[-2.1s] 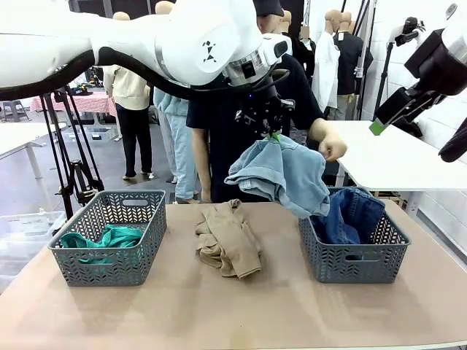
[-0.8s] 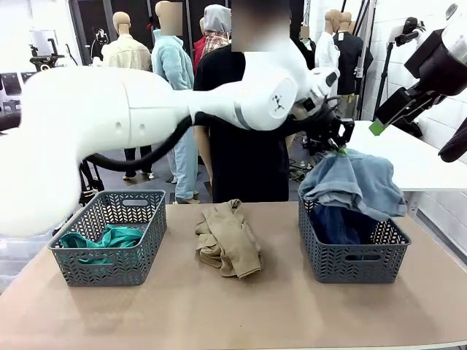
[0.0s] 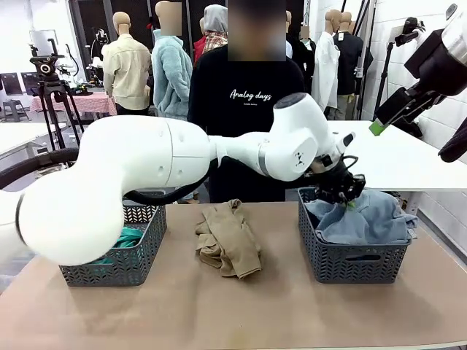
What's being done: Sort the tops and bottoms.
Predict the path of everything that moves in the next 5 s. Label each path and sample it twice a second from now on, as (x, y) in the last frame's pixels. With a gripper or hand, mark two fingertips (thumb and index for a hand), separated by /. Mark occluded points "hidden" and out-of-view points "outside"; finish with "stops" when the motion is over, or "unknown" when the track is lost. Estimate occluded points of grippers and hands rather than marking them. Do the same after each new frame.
light blue denim shorts: (361, 220) (357, 225) (353, 226) stops
robot's left gripper: (354, 208)/(352, 208) (345, 225)/(342, 225) (341, 221)/(338, 221) (336, 203)/(318, 205) (342, 184)/(311, 193) (344, 189)/(312, 196) (344, 189)/(312, 196) (344, 189)/(312, 196) (339, 186)/(307, 192) (287, 170)/(254, 169) (246, 178)/(212, 173)

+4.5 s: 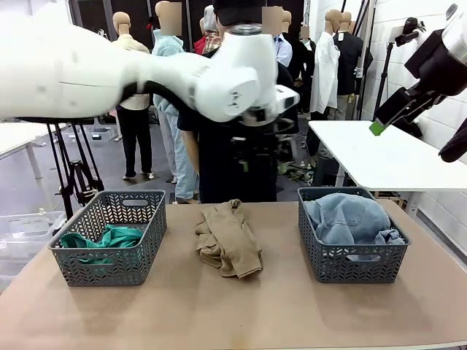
robot's left gripper: (287, 170)/(254, 169) (246, 178)/(212, 173) (248, 181)/(214, 175) (205, 165)/(176, 158) (162, 159)/(132, 150) (162, 154)/(132, 144) stops
robot's right gripper: (405, 120)/(374, 131) (405, 120)/(374, 131) (405, 120)/(374, 131) (406, 120)/(374, 131) (405, 120)/(374, 131) (405, 120)/(374, 131) (406, 120)/(374, 131) (382, 135)/(356, 139) (321, 175)/(300, 181) (310, 179)/(289, 185) (288, 188)/(268, 196)

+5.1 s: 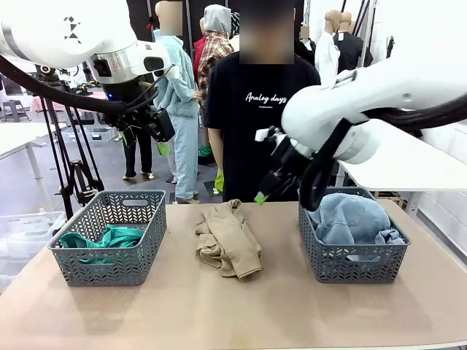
beige top: (229, 239) (229, 239) (229, 239) (229, 239) (229, 239) (228, 240) (228, 234) (229, 223) (230, 213) (232, 200) (234, 175)
robot's right gripper: (277, 194)/(258, 201) (253, 210)/(237, 215) (244, 227)/(229, 232) (241, 236)/(228, 241) (239, 239)/(230, 243) (234, 241)/(231, 242) (233, 224)/(231, 224) (234, 167)/(232, 167) (235, 162)/(233, 163) (236, 152)/(234, 153) (232, 88)/(229, 90)

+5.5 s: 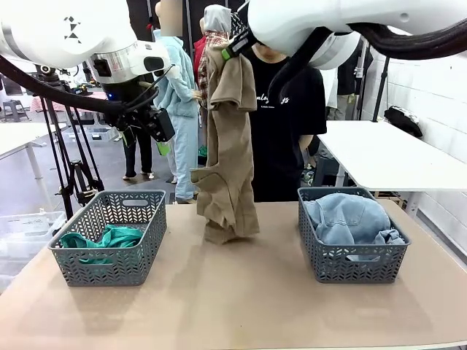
beige top: (229, 147) (242, 141) stops
hand on the left: outside outside outside (212, 206)/(207, 211) (190, 198)/(184, 202) (151, 182)/(146, 182) (121, 155)/(116, 156) (125, 158)/(120, 165) (128, 160)/(125, 174) stops
robot's left gripper: (164, 153)/(133, 143) (164, 153)/(133, 143) (164, 153)/(133, 143) (164, 153)/(133, 143) (164, 153)/(133, 143) (164, 153)/(133, 143) (164, 153)/(133, 143) (164, 153)/(133, 143) (164, 153)/(133, 143) (163, 152)/(132, 142) (90, 133)/(54, 126)
robot's right gripper: (228, 53)/(226, 55) (242, 54)/(239, 56) stops

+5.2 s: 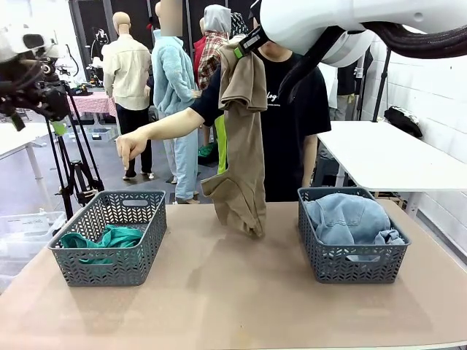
beige top: (241, 141) (241, 141) (241, 141) (202, 122) (158, 102) (137, 107) (123, 120) (123, 129) (130, 140) (133, 155) (138, 182)
hand on the left: (129, 157)/(125, 170) (130, 157)/(127, 169) (131, 156)/(128, 168) (131, 156)/(128, 168) (124, 152)/(120, 164) (155, 168)/(149, 177) (195, 189)/(189, 196) (218, 202)/(211, 208) (220, 202)/(213, 209) stops
robot's left gripper: (64, 134)/(27, 129) (35, 126)/outside stops
robot's right gripper: (241, 51)/(238, 53) (241, 51)/(238, 53) (241, 52)/(238, 53) (195, 21)/(192, 23) outside outside outside (122, 33)/(119, 34) (125, 56)/(122, 56) (128, 57)/(125, 57) (138, 132)/(136, 132)

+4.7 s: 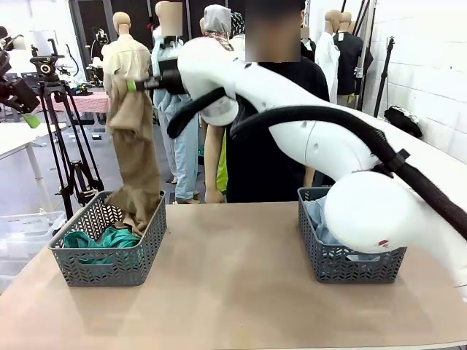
beige top: (134, 162) (138, 190) (133, 198) (125, 201) (124, 211) (124, 219) (125, 223) (125, 219) stops
hand on the left: (222, 202)/(216, 209) (221, 203)/(215, 210) (216, 203)/(210, 210) (210, 203)/(203, 210) (204, 204)/(198, 211) (201, 205)/(195, 212) stops
robot's right gripper: (132, 85)/(130, 85) (137, 148)/(135, 148) (120, 173)/(117, 173) (105, 178)/(102, 178) (107, 187)/(104, 186) (110, 216)/(108, 216) (111, 201)/(102, 201) (121, 186)/(102, 189) stops

